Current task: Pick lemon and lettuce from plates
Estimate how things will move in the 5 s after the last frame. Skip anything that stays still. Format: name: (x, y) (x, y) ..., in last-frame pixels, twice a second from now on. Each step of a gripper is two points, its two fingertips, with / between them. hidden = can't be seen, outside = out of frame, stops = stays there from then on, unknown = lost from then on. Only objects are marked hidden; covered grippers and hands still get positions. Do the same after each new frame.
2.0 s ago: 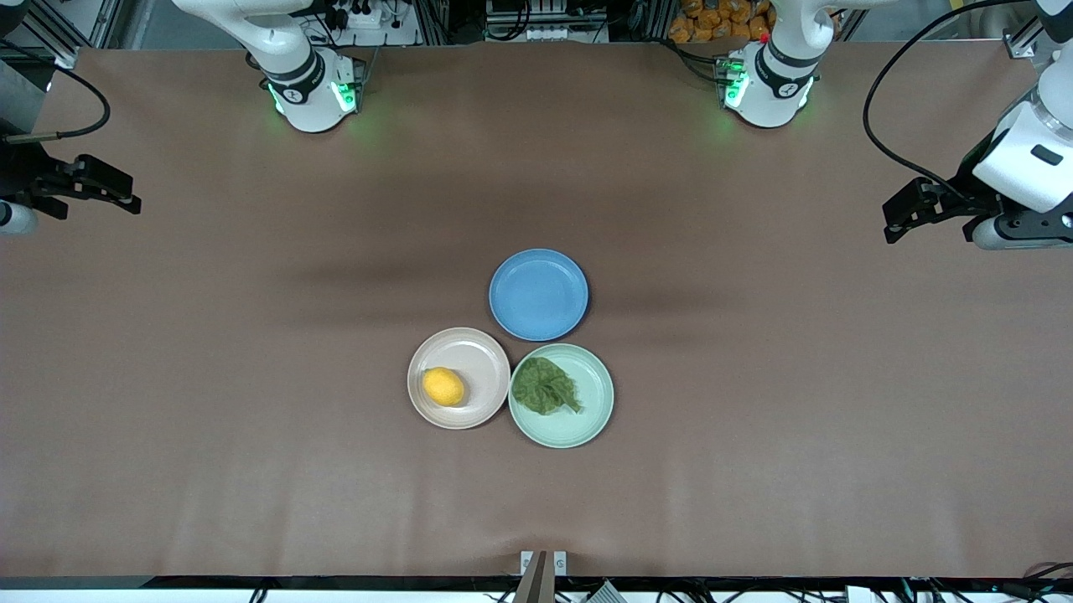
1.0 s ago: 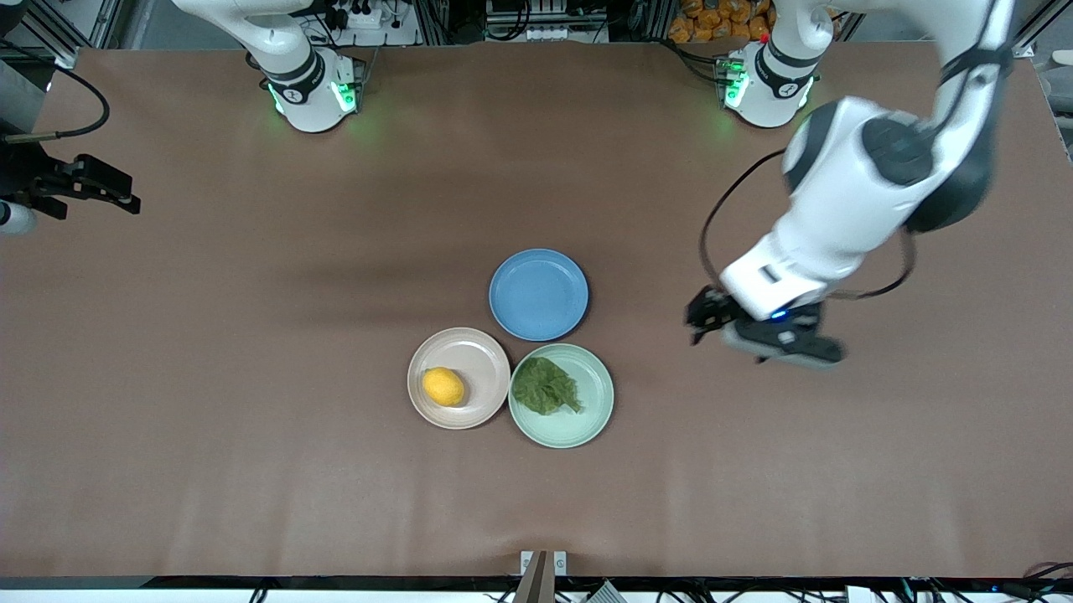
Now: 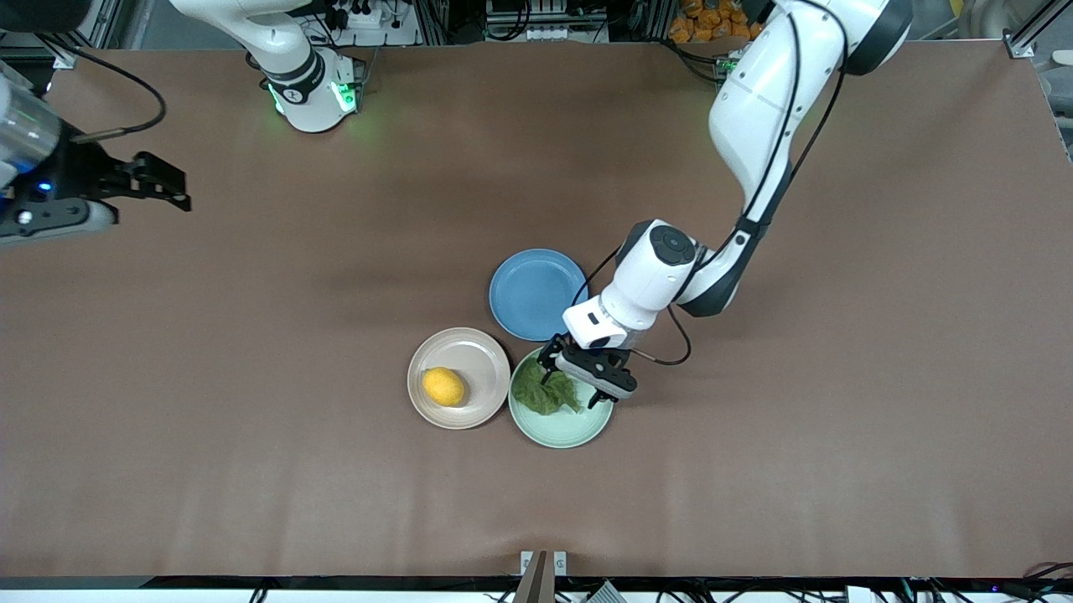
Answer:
green lettuce leaf: (545, 385) (545, 385) (545, 385) (543, 388) (542, 391) (559, 397) (638, 387) (756, 367) (789, 364) (778, 382) (779, 380)
robot's left gripper: (543, 383)/(586, 405) (535, 384)/(576, 405) (536, 389)/(569, 406) (547, 398)/(557, 404) (551, 403)/(552, 403) (567, 411)/(568, 412) (660, 404)/(661, 404) (788, 386)/(789, 386) (816, 381)/(817, 381) (800, 397)/(814, 399) (827, 410)/(880, 419)
robot's right gripper: (122, 217)/(189, 205) (212, 248)/(272, 229) (310, 302)/(364, 278) (369, 340)/(417, 315) (410, 371)/(454, 346) (414, 386)/(456, 362) (416, 395)/(458, 372) (420, 400)/(460, 376) stops

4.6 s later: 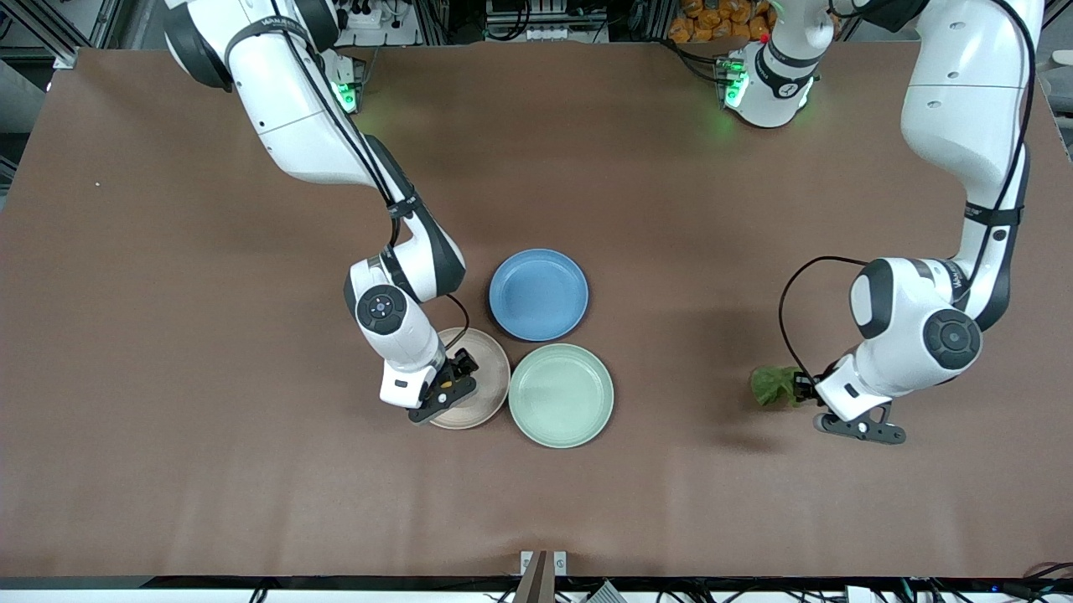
yellow lemon: (443, 387) (443, 387) (443, 387) (439, 389) (415, 398) (361, 391) (307, 386) (255, 380) (242, 359) (248, 343) (251, 339)
robot's left gripper: (800, 399)/(819, 403) (836, 407)/(892, 416) (909, 360)/(978, 368) (940, 294)/(1015, 302) (924, 250)/(997, 255) (920, 249)/(993, 255) (921, 258)/(994, 263) stops
robot's right gripper: (427, 404)/(466, 381) (427, 405)/(465, 383) (433, 404)/(459, 389) (428, 403)/(454, 388) (401, 405)/(429, 391) (352, 403)/(382, 390) (304, 397)/(333, 385) (247, 386)/(277, 377) (235, 366)/(263, 358) (241, 349)/(268, 341) (230, 343)/(257, 335)

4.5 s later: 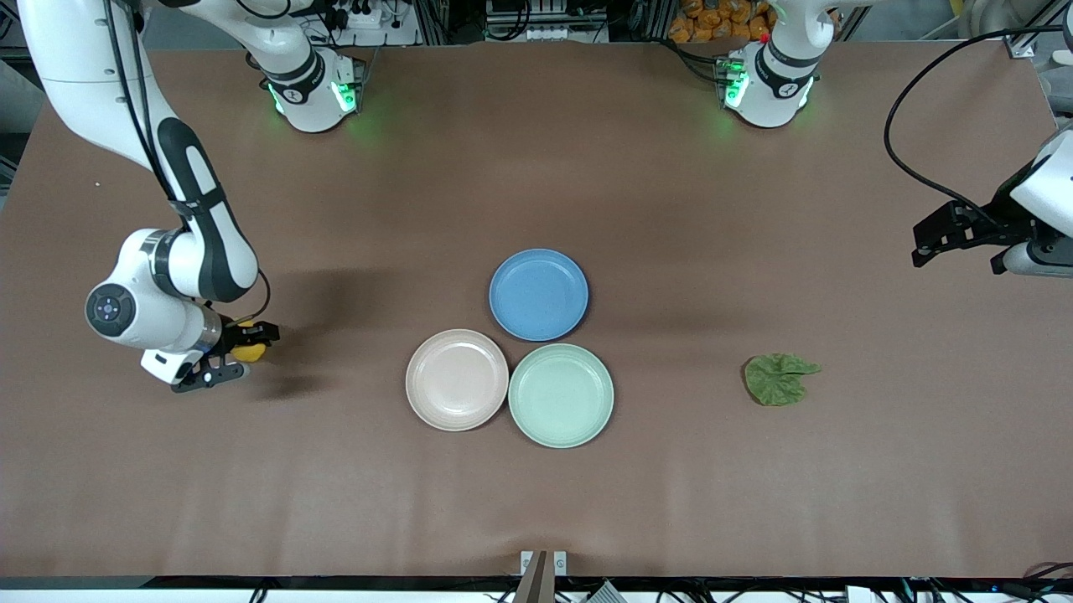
robot's left gripper: (917, 262)/(990, 268) (917, 263)/(989, 268) (916, 264)/(988, 270) (914, 265)/(986, 271) (914, 265)/(986, 271) (916, 265)/(988, 269) (926, 249)/(1001, 253) (931, 242)/(1006, 246) (936, 237)/(1013, 241) (933, 229)/(1009, 234) (933, 226)/(1009, 231)
robot's right gripper: (241, 349)/(268, 342) (230, 343)/(257, 335) (235, 345)/(273, 333) (216, 352)/(259, 339) (183, 329)/(230, 324) (140, 280)/(194, 281) (89, 234)/(152, 236) (80, 208)/(147, 207) (69, 218)/(137, 217) (71, 228)/(139, 227) (67, 229)/(136, 229)

